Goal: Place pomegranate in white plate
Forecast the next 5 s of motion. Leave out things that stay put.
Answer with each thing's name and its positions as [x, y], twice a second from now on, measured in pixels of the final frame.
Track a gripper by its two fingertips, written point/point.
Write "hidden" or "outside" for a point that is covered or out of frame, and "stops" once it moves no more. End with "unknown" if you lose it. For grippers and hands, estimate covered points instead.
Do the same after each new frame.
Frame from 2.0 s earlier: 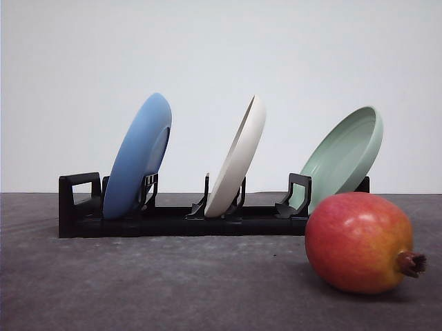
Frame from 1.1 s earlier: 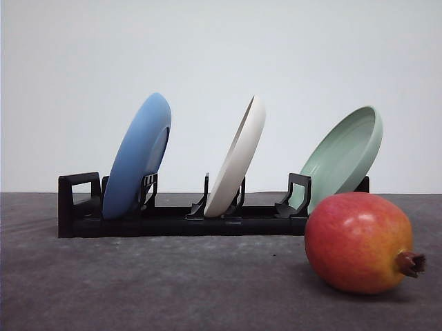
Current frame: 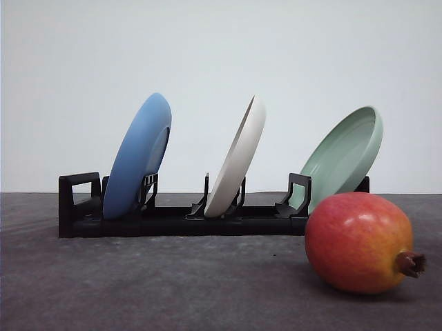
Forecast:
white plate: [235, 157] [235, 157] [235, 157] [235, 157] [235, 157] [238, 152] [217, 68] [176, 12] [145, 74] [149, 174] [153, 274]
robot's left gripper: outside outside [196, 57]/[227, 13] [249, 118]/[291, 101] [277, 124]/[280, 122] [275, 118]/[275, 118] [289, 35]/[289, 35] outside [214, 127]/[214, 127] [240, 268]/[241, 268] [207, 269]/[261, 328]

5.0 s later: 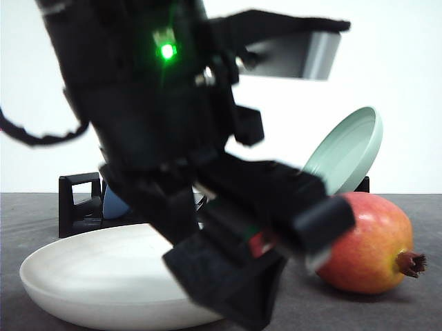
red pomegranate: [360, 243] [360, 243] [360, 243] [363, 243] [302, 175] [221, 185] [179, 234] stops
robot's left gripper: [207, 269]/[261, 328] [197, 68]/[260, 47] outside outside outside outside outside outside outside outside outside
robot's right gripper: outside outside/[405, 41] [323, 188]/[382, 212] [316, 267]/[377, 278] [295, 213]/[333, 222] [157, 212]/[200, 220] [121, 272]/[186, 273] [122, 213]/[190, 222] outside/[305, 16] outside outside

